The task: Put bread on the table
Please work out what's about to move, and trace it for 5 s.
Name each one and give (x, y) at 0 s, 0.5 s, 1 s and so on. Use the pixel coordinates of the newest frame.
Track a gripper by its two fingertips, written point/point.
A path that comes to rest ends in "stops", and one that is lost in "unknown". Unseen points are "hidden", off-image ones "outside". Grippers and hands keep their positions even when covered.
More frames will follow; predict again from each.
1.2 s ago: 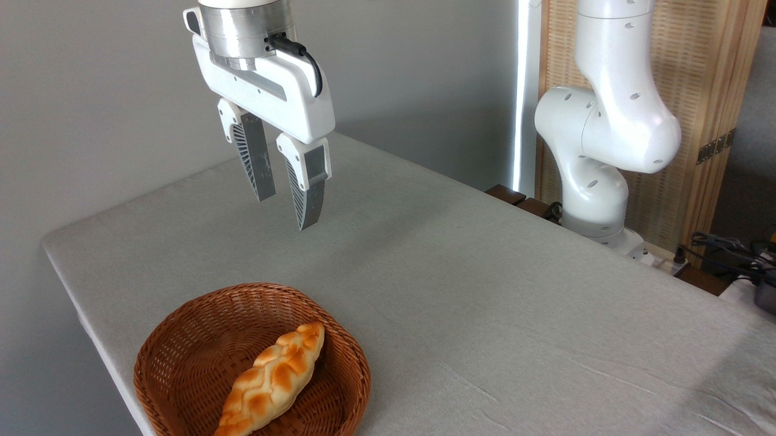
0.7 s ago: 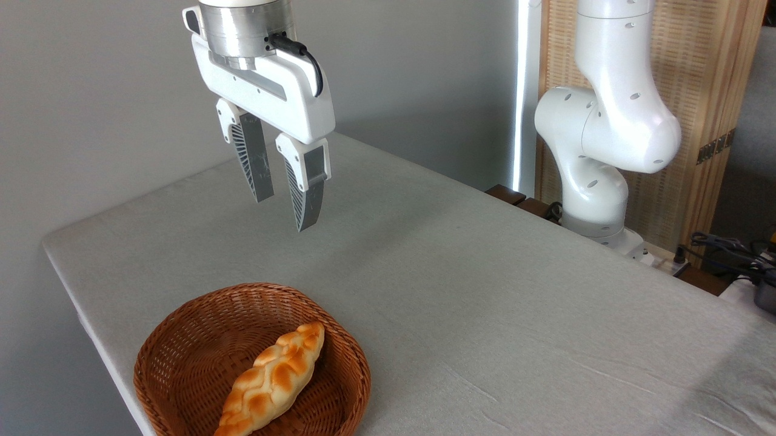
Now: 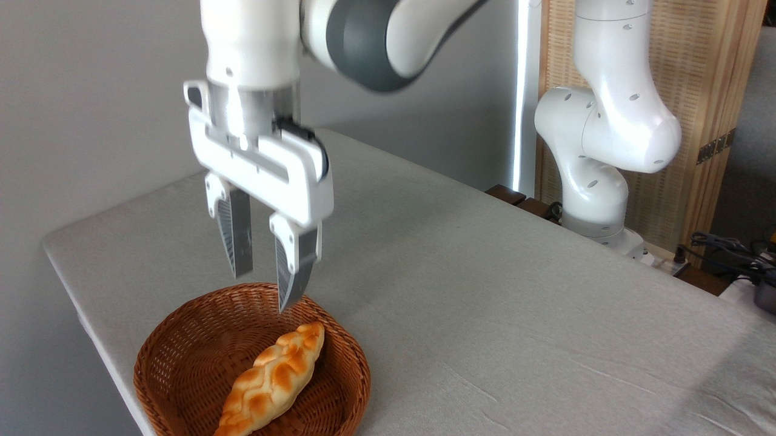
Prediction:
golden braided bread: (272, 380) (272, 380) (271, 382) (272, 362) (293, 310) (362, 275) (372, 277) (386, 279) (408, 280) stops
robot gripper: (242, 274)/(289, 309) (263, 330)/(305, 363) (274, 352)/(307, 380) (278, 329)/(306, 349) (298, 275)/(326, 294) (366, 246)/(392, 264) (374, 246)/(402, 266) (379, 243)/(410, 266) (362, 225)/(398, 252) (300, 196)/(339, 221) (272, 191)/(312, 216)

